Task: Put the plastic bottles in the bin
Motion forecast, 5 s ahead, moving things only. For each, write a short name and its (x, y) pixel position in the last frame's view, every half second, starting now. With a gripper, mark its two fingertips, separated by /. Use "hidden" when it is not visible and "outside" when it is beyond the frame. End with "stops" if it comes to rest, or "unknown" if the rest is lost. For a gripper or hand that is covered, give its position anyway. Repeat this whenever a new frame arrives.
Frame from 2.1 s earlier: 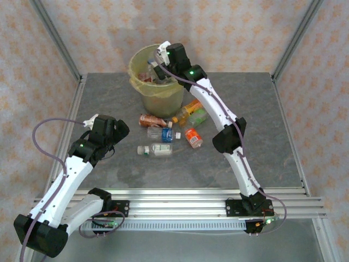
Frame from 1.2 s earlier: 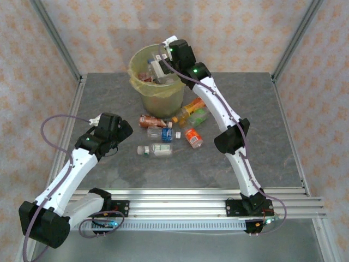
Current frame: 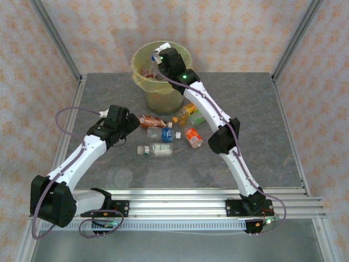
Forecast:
brown-label bottle: (154, 122) (154, 122) (154, 122) (156, 121) (153, 118) (137, 109) (115, 86) (132, 67) (146, 54) (147, 65) (151, 71)
left gripper: (136, 128)/(133, 116) (142, 127)/(141, 115) (147, 126)/(149, 114) (149, 125)/(151, 114) (148, 122)/(150, 112) (131, 113)/(134, 103) (109, 90)/(112, 79) (130, 71)/(131, 60) (146, 58)/(146, 48) (147, 66)/(145, 56) (150, 71)/(147, 62)
right gripper: (160, 69)/(170, 59) (166, 68)/(179, 59) (172, 67)/(189, 59) (184, 78)/(201, 74) (195, 88)/(212, 86) (198, 92)/(216, 90) (202, 99)/(219, 97) (203, 106)/(218, 101) (204, 112)/(218, 105) (205, 114)/(218, 107) (203, 116)/(216, 108)

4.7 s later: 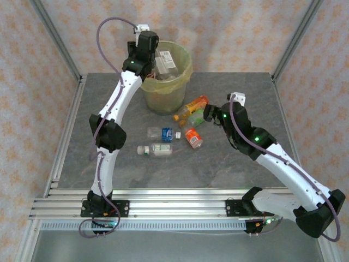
short bottle with red-orange label: (192, 136) (192, 136) (192, 136) (192, 136) (192, 136) (192, 136) (192, 136) (192, 136) (192, 132) (192, 119) (191, 110)
left gripper: (147, 69)/(145, 59) (152, 72)/(148, 63) (160, 58)/(136, 57) (153, 62)/(134, 58) (145, 61)/(130, 55) (135, 71)/(124, 61) (123, 85)/(115, 72) (117, 90)/(109, 76) (129, 90)/(122, 76) (158, 90)/(153, 77) (179, 91)/(177, 79)
right gripper: (204, 115)/(218, 108) (202, 117)/(215, 109) (200, 117)/(213, 109) (199, 117)/(212, 109) (198, 121)/(211, 111) (191, 130)/(204, 120) (184, 138)/(199, 130) (185, 140)/(198, 134) (186, 138)/(197, 132) (188, 131)/(197, 124) (188, 125)/(197, 118)

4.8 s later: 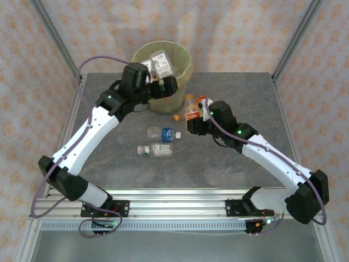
clear square bottle with blue cap: (162, 64) (162, 64) (162, 64) (162, 64) (163, 64) (163, 64) (164, 64) (167, 64) (168, 65) stops
brown-label bottle: (148, 73) hidden hidden hidden (148, 73) hidden hidden (155, 76) (156, 75) stops
short bottle with red-orange label: (192, 111) (190, 108) (188, 102) (175, 83) (149, 50) (150, 58) (151, 65) (154, 69) (153, 69) (152, 68) (150, 67)
left gripper: (176, 91)/(172, 78) (185, 91)/(183, 80) (190, 89)/(190, 78) (176, 69)/(175, 57) (149, 42)/(145, 27) (152, 51)/(145, 41) (155, 60)/(145, 56) (159, 63)/(148, 58) (166, 62)/(147, 57) (164, 62)/(144, 55) (152, 64)/(139, 53)
right gripper: (189, 126)/(197, 120) (187, 123)/(196, 116) (185, 120)/(197, 113) (185, 117)/(204, 109) (191, 115)/(213, 107) (192, 116)/(213, 109) (193, 117)/(214, 110) (193, 117)/(214, 110) (193, 117)/(214, 110) (194, 116)/(213, 112) (196, 114)/(212, 114)

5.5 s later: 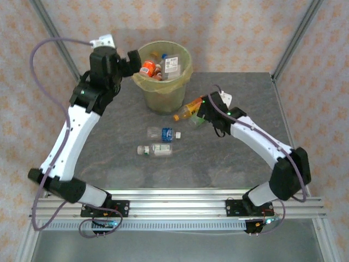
green-label bottle: (202, 115) (202, 115) (202, 115) (207, 116) (209, 116) (211, 117) (215, 106) (209, 103) (203, 101) (199, 99) (192, 89)
left gripper: (140, 67)/(135, 52) (129, 91)/(122, 76) (126, 91)/(119, 76) (127, 91)/(120, 76) (127, 91)/(120, 76) (131, 91)/(124, 76) (145, 87)/(140, 74) (170, 88)/(166, 75) (194, 90)/(192, 77) (202, 90)/(202, 79) (193, 79)/(192, 68)
right gripper: (197, 112)/(212, 116) (193, 110)/(207, 118) (191, 110)/(207, 121) (199, 115)/(213, 121) (201, 117)/(214, 120) (204, 119)/(216, 122) (207, 115)/(219, 116) (202, 115)/(214, 113) (196, 116)/(208, 110) (192, 115)/(207, 108) (190, 114)/(210, 106)

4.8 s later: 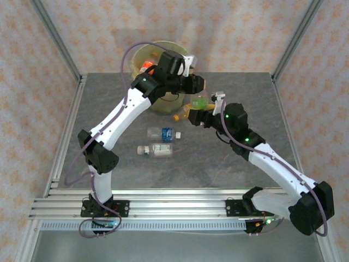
green-label bottle: (199, 99) (182, 75) (162, 52) (169, 59) (169, 63) (166, 67) (163, 70) stops
left gripper: (201, 90)/(201, 80) (179, 62)/(179, 50) (154, 40)/(150, 27) (163, 47)/(160, 35) (165, 50)/(161, 39) (165, 53)/(159, 41) (164, 55)/(158, 43) (163, 49)/(157, 36) (154, 41)/(148, 28) (132, 79)/(125, 65) (121, 85)/(113, 71)
right gripper: (189, 115)/(209, 107) (192, 113)/(211, 105) (193, 114)/(213, 107) (194, 114)/(214, 107) (194, 114)/(214, 108) (194, 114)/(214, 109) (194, 115)/(214, 109) (195, 109)/(213, 105) (195, 104)/(208, 108) (193, 103)/(204, 110) (187, 100)/(200, 112)

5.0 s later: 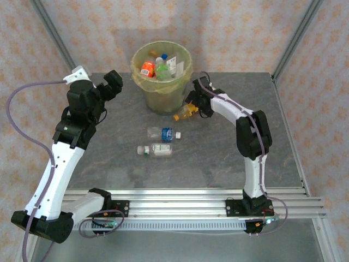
tall yellow-orange juice bottle: (191, 108) (194, 110) (200, 114) (203, 116) (205, 99) (204, 79) (199, 81) (194, 83) (190, 85) (187, 79) (171, 48)
left gripper: (121, 85)/(113, 71) (121, 85)/(113, 71) (124, 85)/(116, 71) (129, 85)/(122, 71) (130, 86)/(123, 72) (138, 83)/(133, 70) (157, 80)/(153, 66) (177, 76)/(174, 62) (192, 72)/(190, 59) (185, 67)/(183, 55) (165, 39)/(161, 27)
right gripper: (187, 100)/(200, 112) (189, 103)/(201, 113) (193, 109)/(206, 115) (197, 111)/(209, 115) (199, 95)/(212, 98) (196, 76)/(210, 77) (192, 80)/(205, 79) (187, 83)/(201, 81) (183, 86)/(198, 81) (183, 87)/(202, 78) (190, 89)/(211, 82)

